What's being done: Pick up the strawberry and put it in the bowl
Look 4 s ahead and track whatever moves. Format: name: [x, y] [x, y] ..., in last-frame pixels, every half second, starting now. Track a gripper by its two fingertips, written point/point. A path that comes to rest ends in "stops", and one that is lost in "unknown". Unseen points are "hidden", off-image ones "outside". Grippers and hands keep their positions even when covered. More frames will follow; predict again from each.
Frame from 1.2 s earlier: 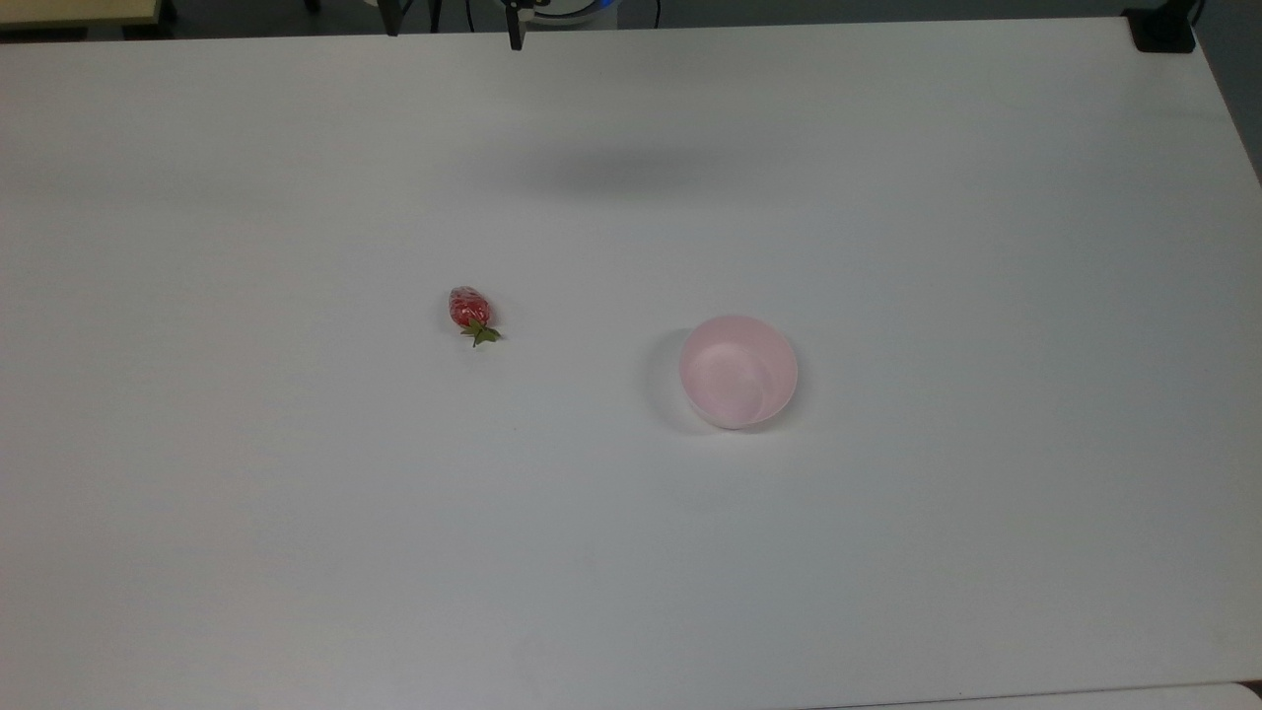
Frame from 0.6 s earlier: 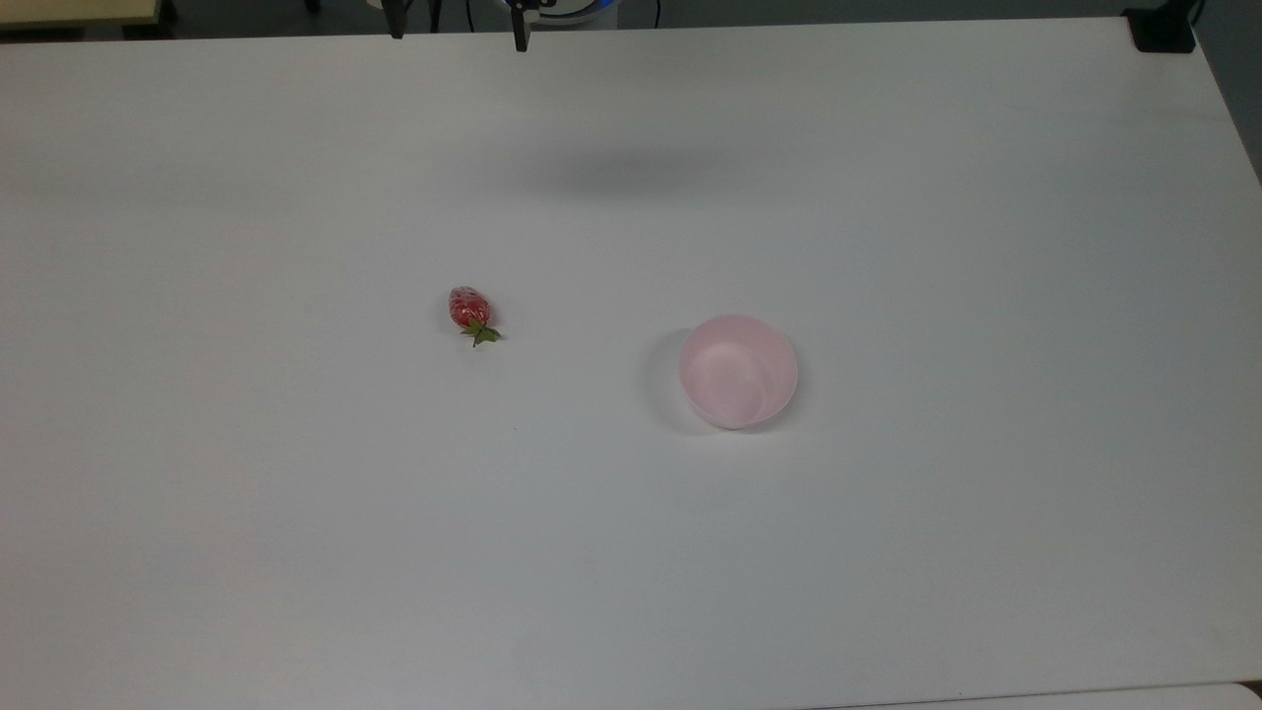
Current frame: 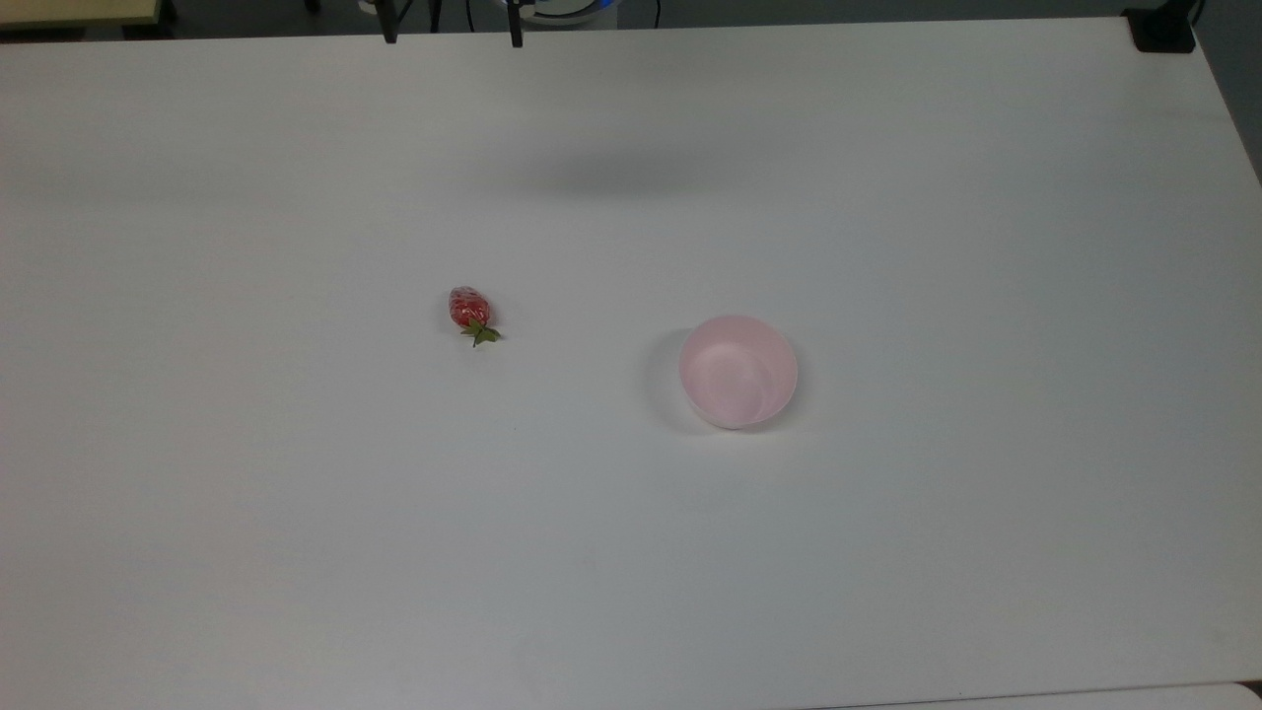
red strawberry: [473, 316] [473, 316] [473, 316] [473, 316] [483, 322] [540, 328] [671, 342] [729, 373] [738, 372]
black robot gripper: [390, 41]/[517, 45] [324, 149]/[434, 157] [391, 268]/[485, 262] [436, 314]/[509, 310] [452, 328]/[507, 326] [514, 334]/[561, 335] [644, 347]/[695, 355] [693, 367]/[762, 384] [582, 233]/[681, 269]

